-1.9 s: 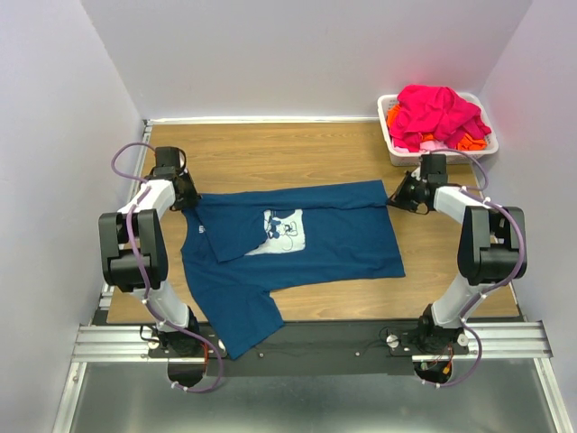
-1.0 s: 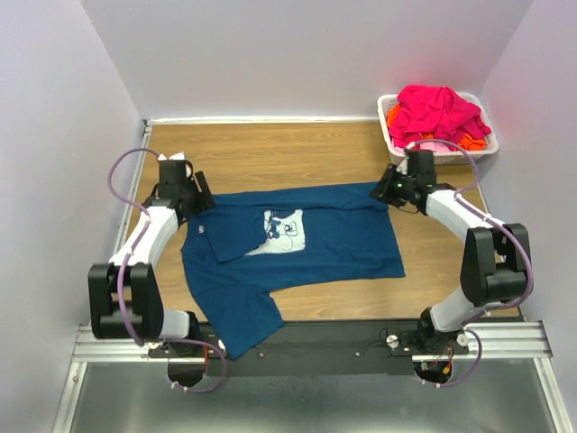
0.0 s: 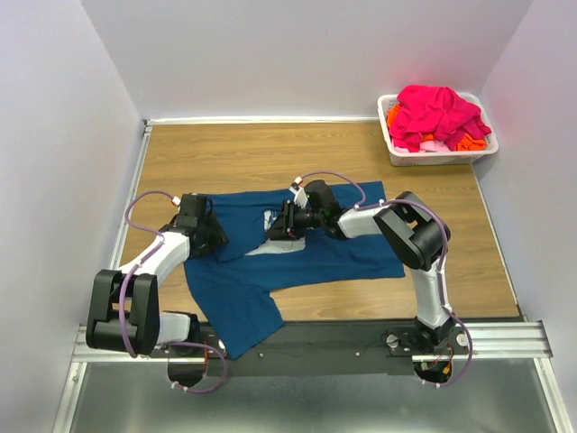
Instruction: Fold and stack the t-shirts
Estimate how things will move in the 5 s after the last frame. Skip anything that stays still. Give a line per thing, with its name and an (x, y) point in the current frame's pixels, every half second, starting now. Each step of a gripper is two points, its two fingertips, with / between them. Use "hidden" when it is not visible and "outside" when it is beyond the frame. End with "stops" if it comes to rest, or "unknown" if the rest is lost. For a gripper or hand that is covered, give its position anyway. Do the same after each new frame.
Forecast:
robot's left gripper: (211, 249)/(226, 241) (216, 249)/(224, 245) (217, 250)/(226, 246) (220, 244)/(220, 244) (217, 246)/(217, 246) (214, 248)/(214, 248) (211, 249)/(211, 249) (199, 245)/(218, 235) (196, 191)/(196, 191) (188, 195)/(188, 195) (186, 189)/(191, 186)
robot's right gripper: (265, 236)/(270, 238) (260, 237)/(265, 240) (262, 238)/(263, 239) (262, 239)/(262, 239) (264, 238)/(264, 238) (260, 245)/(260, 245) (263, 248)/(263, 248) (271, 235)/(276, 235) (343, 181)/(348, 183) (368, 184)/(373, 186) (373, 182)/(378, 185)

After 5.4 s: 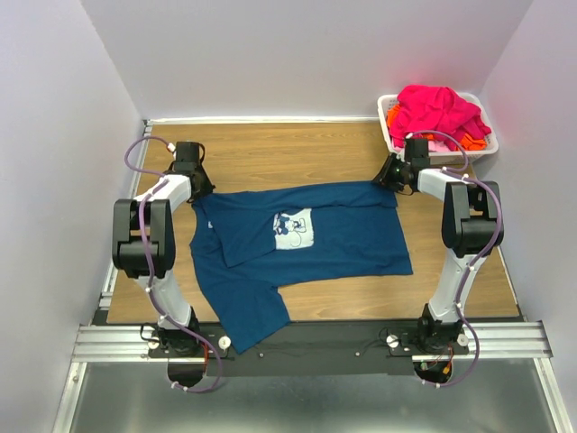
dark blue t-shirt with white print: (287, 246) (287, 242) (284, 240) (281, 235) (279, 235) (279, 235) (279, 235) (279, 226) (280, 212) stops
robot's left gripper: (206, 192)/(208, 191) (200, 195)/(200, 195) (196, 191)/(196, 191) (195, 186)/(195, 186) (181, 192)/(191, 188) (166, 195)/(192, 183) (170, 195)/(197, 185) (172, 194)/(199, 185) (174, 198)/(201, 189) (179, 227)/(202, 215) (189, 243)/(200, 237)
robot's right gripper: (374, 182)/(379, 185) (378, 182)/(383, 184) (375, 177)/(381, 180) (373, 178)/(379, 179) (363, 174)/(370, 174) (323, 182)/(334, 181) (277, 187)/(292, 182) (272, 182)/(289, 177) (279, 161)/(300, 156) (305, 153)/(331, 149) (332, 219)/(357, 215)

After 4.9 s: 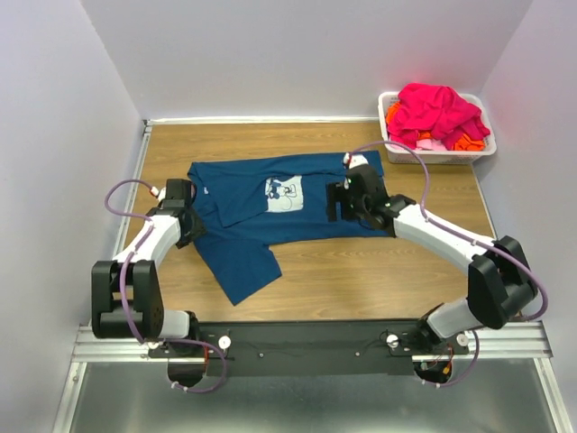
robot's left gripper: (188, 241)/(200, 235) (190, 244)/(198, 239) (194, 242)/(196, 242) (197, 241)/(197, 241) (200, 239)/(200, 239) (201, 240)/(201, 240) (198, 240)/(198, 240) (189, 240)/(189, 240) (190, 232)/(190, 232) (191, 215)/(191, 215) (190, 203)/(190, 203)
robot's right gripper: (328, 211)/(353, 207) (338, 221)/(363, 218) (350, 222)/(376, 222) (390, 221)/(405, 228) (390, 231)/(401, 237) (389, 229)/(396, 234) (396, 236)/(396, 236) (403, 241)/(403, 241) (395, 218)/(395, 218) (393, 198)/(393, 198) (395, 191)/(395, 191)

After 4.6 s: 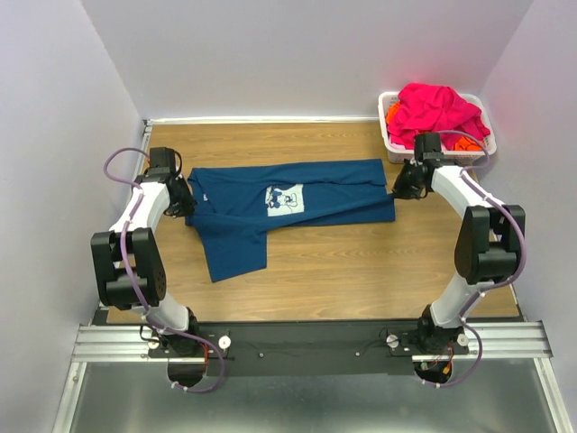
dark blue t-shirt with white print: (279, 205) (280, 199) (280, 199) (281, 198) (282, 197) (283, 196) (288, 192) (288, 192) (288, 192) (290, 194) (296, 202)
robot's left gripper: (191, 212)/(191, 212) (190, 204)/(190, 204) (186, 204)/(195, 199) (191, 209)/(213, 202) (228, 250)/(240, 248) (236, 243)/(236, 243) (235, 165)/(235, 165) (226, 159)/(241, 158) (197, 181)/(199, 180) (194, 211)/(194, 211) (198, 233)/(199, 233)
robot's right gripper: (393, 196)/(393, 196) (395, 191)/(395, 191) (390, 194)/(394, 196) (393, 182)/(412, 191) (391, 200)/(410, 208) (390, 201)/(409, 209) (385, 201)/(404, 209) (382, 204)/(400, 212) (373, 199)/(380, 203) (374, 207)/(377, 210) (403, 227)/(408, 232)

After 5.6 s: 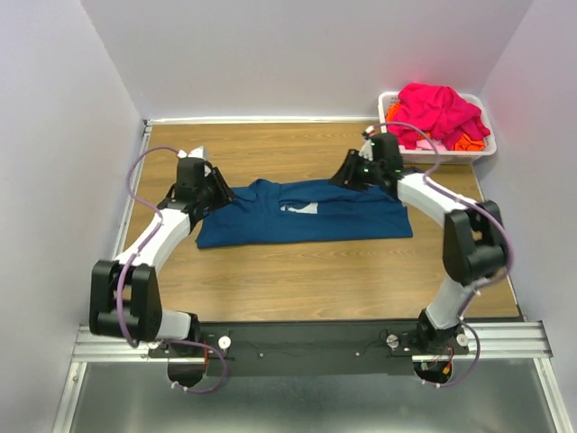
robot's left gripper: (225, 197)/(233, 194) (239, 190)/(246, 187) (243, 198)/(250, 195) (243, 197)/(250, 193) (245, 197)/(255, 194) (245, 185)/(255, 185) (247, 195)/(255, 196) (249, 198)/(251, 198) (243, 187)/(243, 187) (238, 176)/(238, 176) (234, 170)/(234, 170)
robot's right gripper: (330, 181)/(337, 183) (282, 180)/(288, 182) (275, 185)/(280, 187) (275, 184)/(275, 184) (275, 183)/(275, 183) (275, 183)/(275, 183) (275, 183)/(275, 183) (275, 183)/(275, 183) (277, 188)/(277, 188) (280, 180)/(280, 180) (281, 178)/(281, 178)

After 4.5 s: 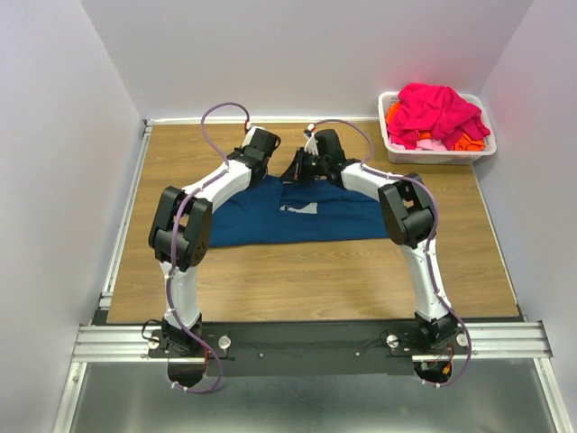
dark blue t-shirt with white print: (303, 211) (302, 210) (302, 210) (302, 211) (304, 212) (305, 212) (305, 212) (305, 212) (306, 213) (313, 218) (316, 226)
robot's left gripper: (238, 176)/(238, 176) (234, 170)/(234, 170) (237, 168)/(237, 168) (233, 178)/(233, 178) (230, 187)/(230, 187) (229, 202)/(230, 202) (224, 207)/(231, 207) (226, 209)/(233, 208) (217, 233)/(222, 230) (213, 184)/(219, 181) (186, 156)/(201, 151)
robot's right gripper: (280, 180)/(280, 180) (281, 178)/(281, 178) (284, 183)/(284, 183) (281, 182)/(281, 182) (277, 191)/(277, 191) (276, 203)/(276, 203) (276, 216)/(280, 215) (306, 211)/(312, 210) (356, 226)/(364, 226) (344, 264)/(354, 264) (296, 209)/(305, 207)

